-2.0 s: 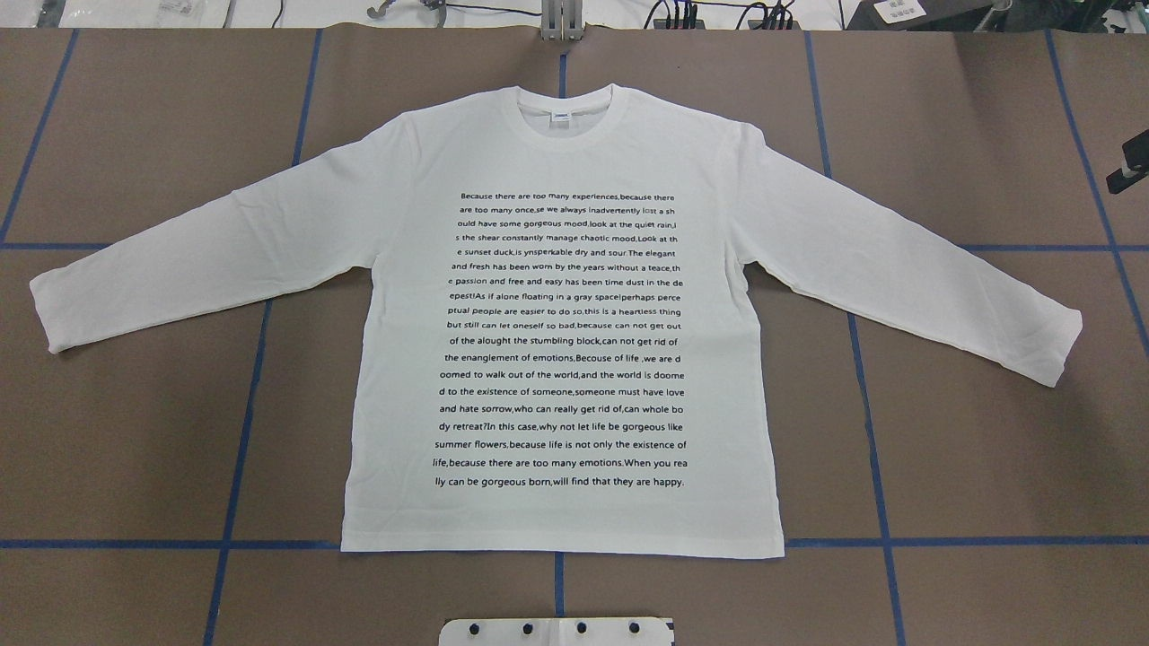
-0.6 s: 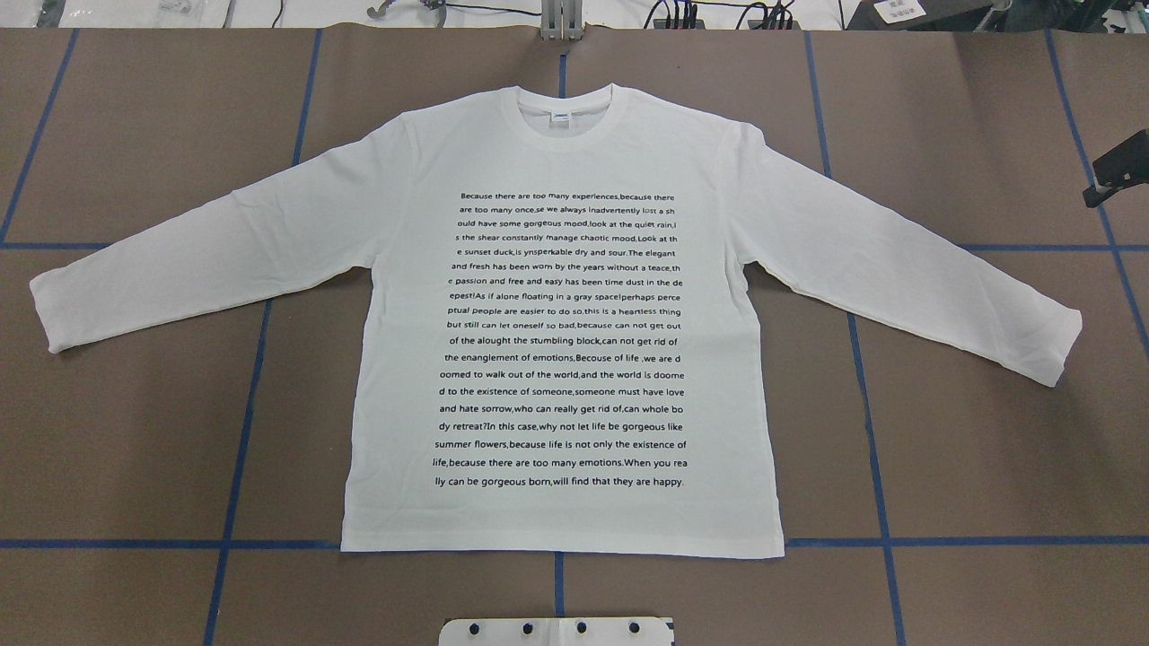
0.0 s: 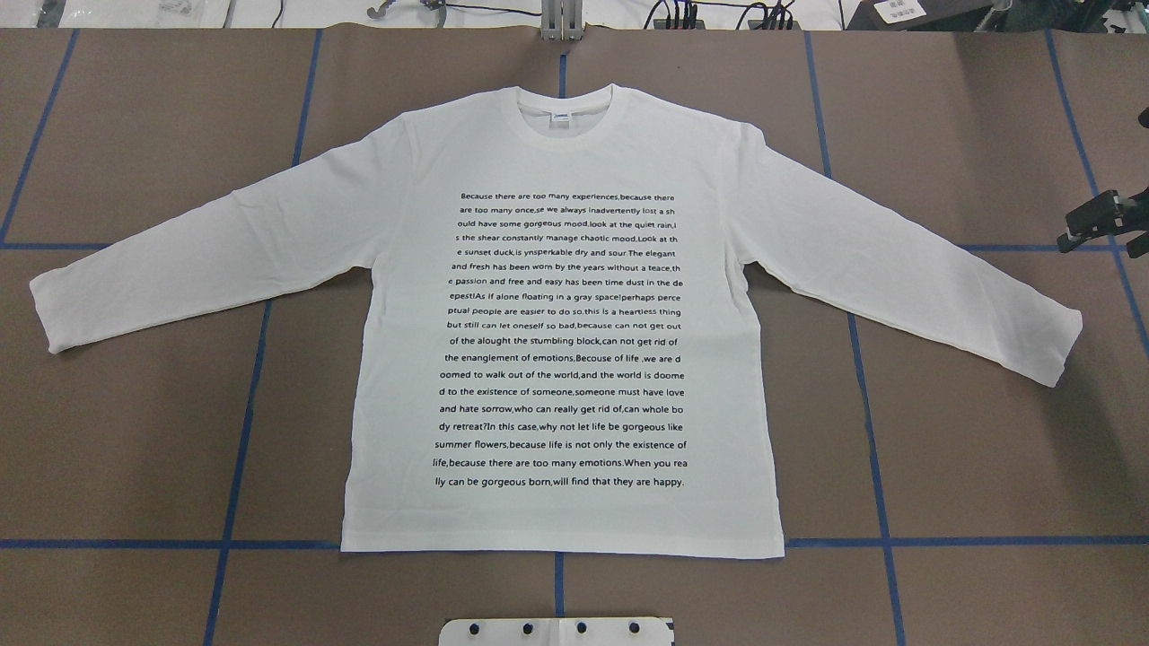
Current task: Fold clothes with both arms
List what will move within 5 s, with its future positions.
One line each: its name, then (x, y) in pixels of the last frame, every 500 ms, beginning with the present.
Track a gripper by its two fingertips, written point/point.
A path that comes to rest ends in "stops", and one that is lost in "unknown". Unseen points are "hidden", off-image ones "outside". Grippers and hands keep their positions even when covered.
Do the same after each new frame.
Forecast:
white long-sleeve shirt: (558, 316) (558, 316) (558, 316) (558, 316) (558, 316) (553, 316) (546, 316) (530, 316) (520, 318) stops
robot's right gripper: (1064, 247)/(1128, 251) (1034, 279)/(1094, 295) (1046, 306)/(1099, 323) (1057, 318)/(1088, 328) (1056, 308)/(1057, 308) (987, 258)/(989, 258) (817, 186)/(818, 187) (627, 161)/(629, 162) (458, 162)/(460, 163) (408, 188)/(410, 189) (410, 187)/(411, 188)

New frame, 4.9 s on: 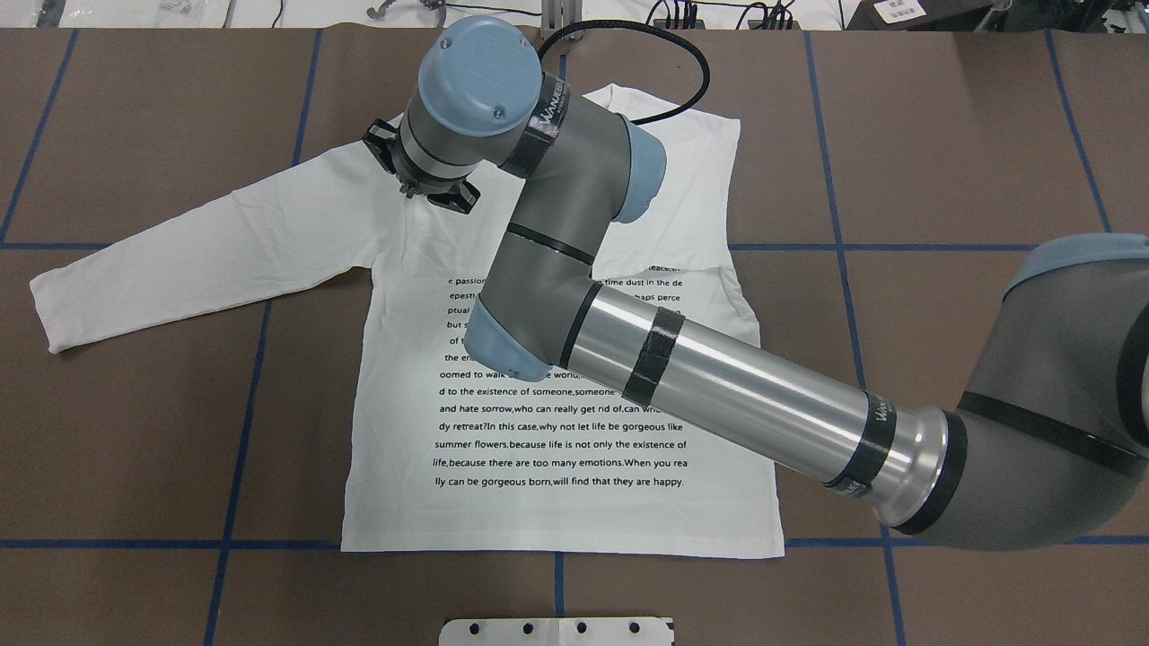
white long-sleeve shirt: (513, 319) (513, 319) (513, 319) (513, 319) (513, 319) (513, 319) (515, 319) (522, 319) (535, 321) (550, 326) (560, 330)
robot's left gripper: outside outside outside outside/(29, 268) (8, 266)/(52, 275) (33, 280)/(68, 289) (61, 280)/(62, 280) (130, 228)/(131, 228) (318, 233)/(319, 233) (554, 209)/(555, 208) (663, 258)/(664, 257)
robot's right gripper: (408, 188)/(410, 189) (395, 175)/(425, 198) (392, 158)/(451, 209) (452, 167)/(509, 218) (461, 171)/(517, 221) (466, 174)/(521, 223) (467, 175)/(523, 224) (508, 184)/(563, 233) (653, 175)/(708, 219) (777, 171)/(833, 212) (823, 182)/(881, 219)

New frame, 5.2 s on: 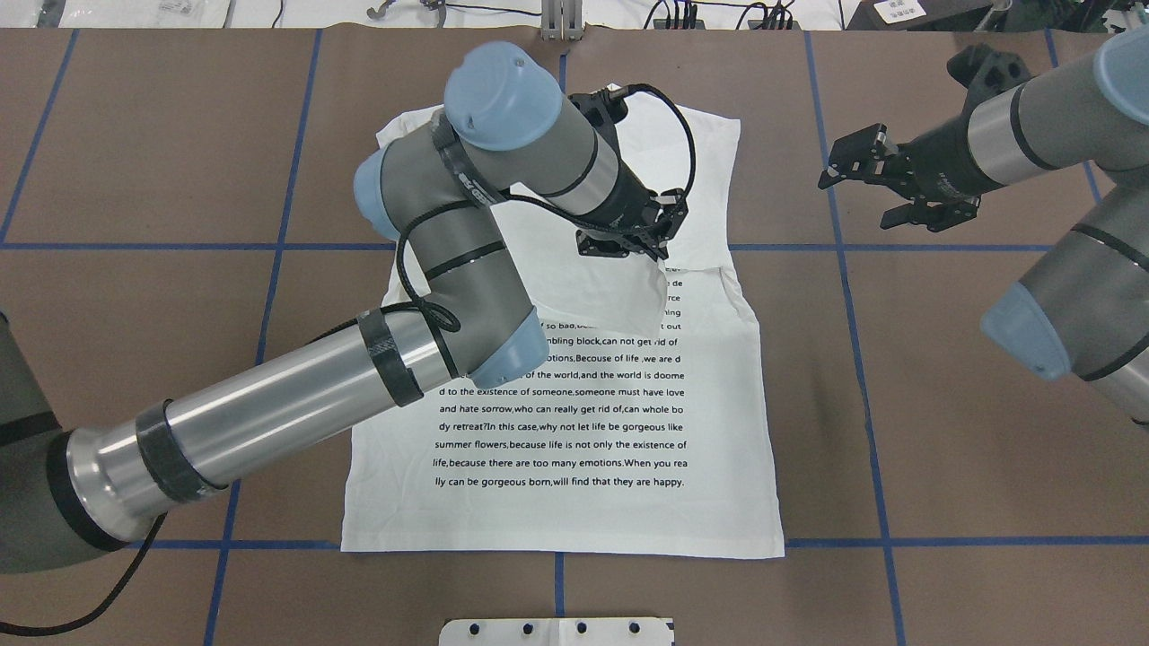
robot's left gripper: (681, 276)/(683, 276) (716, 295)/(718, 294) (729, 283)/(733, 282) (703, 283)/(754, 266) (596, 288)/(647, 274) (486, 279)/(535, 271) (468, 276)/(518, 268) (467, 276)/(516, 268) (463, 279)/(511, 271) (462, 280)/(511, 272) (443, 309)/(491, 295)
robot's right gripper: (838, 181)/(895, 217) (855, 184)/(912, 219) (858, 187)/(916, 222) (861, 189)/(918, 226) (810, 256)/(867, 298) (742, 412)/(800, 452) (731, 511)/(790, 552) (739, 527)/(794, 566) (743, 531)/(793, 567) (757, 541)/(775, 555) (759, 549)/(761, 550)

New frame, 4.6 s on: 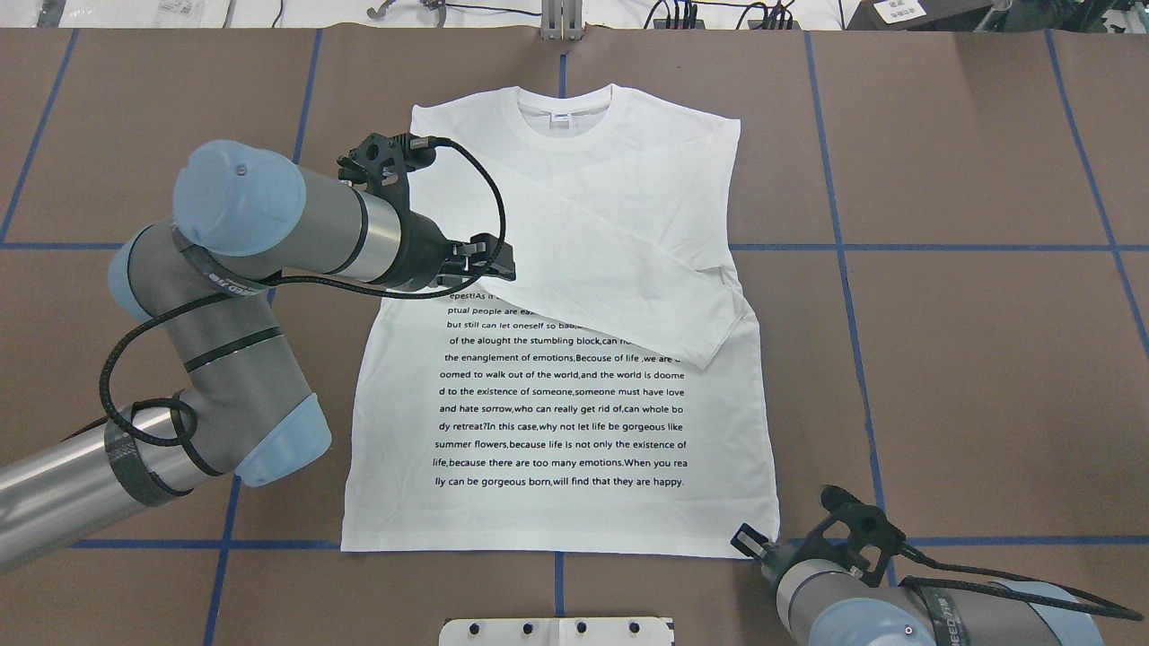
white long-sleeve shirt: (566, 334) (566, 334) (566, 334) (566, 334) (566, 334) (566, 334) (565, 334) (562, 341) (557, 369) (554, 359) (554, 305)
robot's left gripper: (462, 280)/(510, 272) (426, 348)/(474, 333) (352, 486)/(403, 470) (333, 537)/(380, 525) (326, 550)/(370, 539) (332, 549)/(360, 543) (353, 547)/(353, 547) (357, 580)/(357, 579) (353, 617)/(354, 617) (351, 456)/(351, 456) (369, 283)/(369, 283)
robot's right gripper: (762, 546)/(767, 550) (758, 549)/(760, 550) (754, 550)/(755, 551) (750, 549)/(752, 551) (746, 549)/(748, 550) (743, 549)/(745, 550) (740, 549)/(741, 550) (734, 560)/(736, 561) (750, 575)/(751, 577) (748, 464)/(750, 465) (731, 305)/(733, 306)

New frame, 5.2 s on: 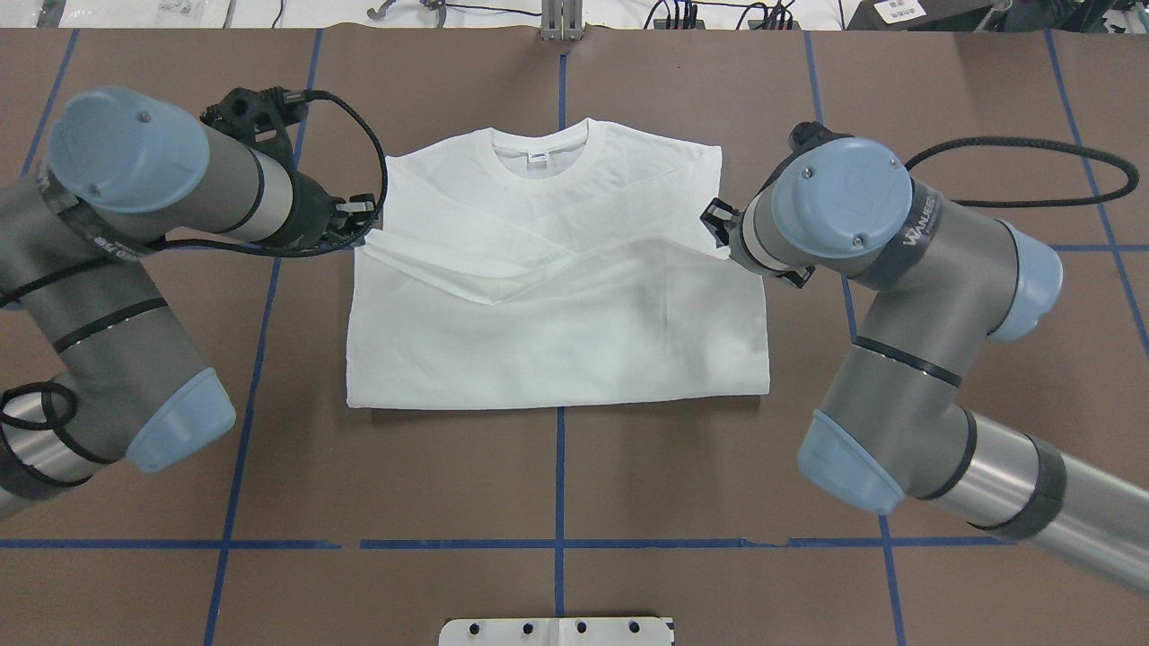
white long-sleeve shirt: (555, 275) (552, 262) (554, 249) (554, 244) stops
robot's left gripper: (358, 236)/(359, 236) (362, 174)/(363, 174) (375, 158)/(375, 158) (377, 152)/(377, 152) (375, 148)/(375, 148) (365, 150)/(386, 144) (353, 142)/(410, 126) (339, 149)/(399, 132) stops
robot's right gripper: (736, 254)/(738, 255) (722, 194)/(723, 195) (719, 162)/(721, 163) (726, 148)/(728, 149) (718, 144)/(719, 145) (706, 138)/(725, 151) (695, 162)/(747, 201) (707, 255)/(757, 300) (720, 285)/(762, 331) (727, 298)/(760, 336) (737, 320)/(740, 324)

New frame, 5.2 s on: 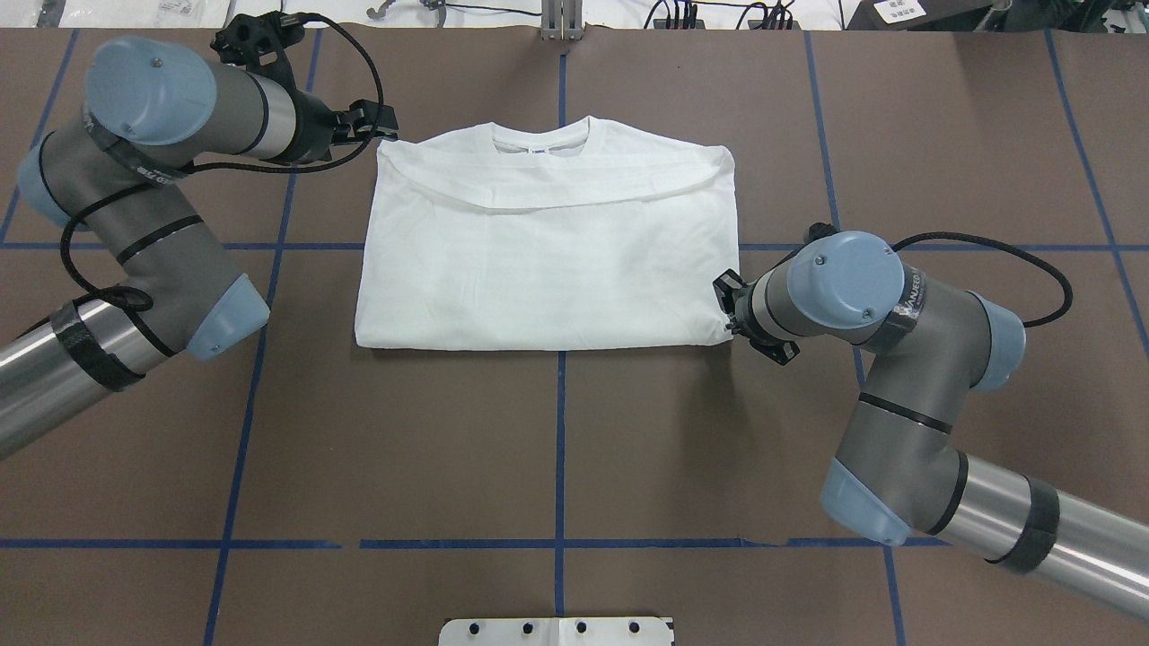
white long-sleeve shirt: (551, 240) (571, 273) (623, 366) (646, 419) (657, 454) (659, 456) (659, 455) (652, 447) (622, 410) (576, 341) (567, 319)
robot's left gripper: (333, 152)/(393, 135) (350, 216)/(410, 194) (390, 382)/(448, 351) (403, 417)/(457, 387) (418, 430)/(465, 406) (423, 440)/(463, 420) (426, 439)/(460, 423) (433, 386)/(435, 385) (426, 254)/(427, 254) (451, 156)/(452, 155) (454, 126)/(476, 117)
robot's right gripper: (734, 327)/(735, 328) (748, 423)/(749, 424) (752, 544)/(754, 546) outside outside (755, 625)/outside (739, 538)/(803, 604) (738, 532)/(803, 599) (735, 529)/(799, 595) (720, 515)/(782, 578) (683, 486)/(743, 543)

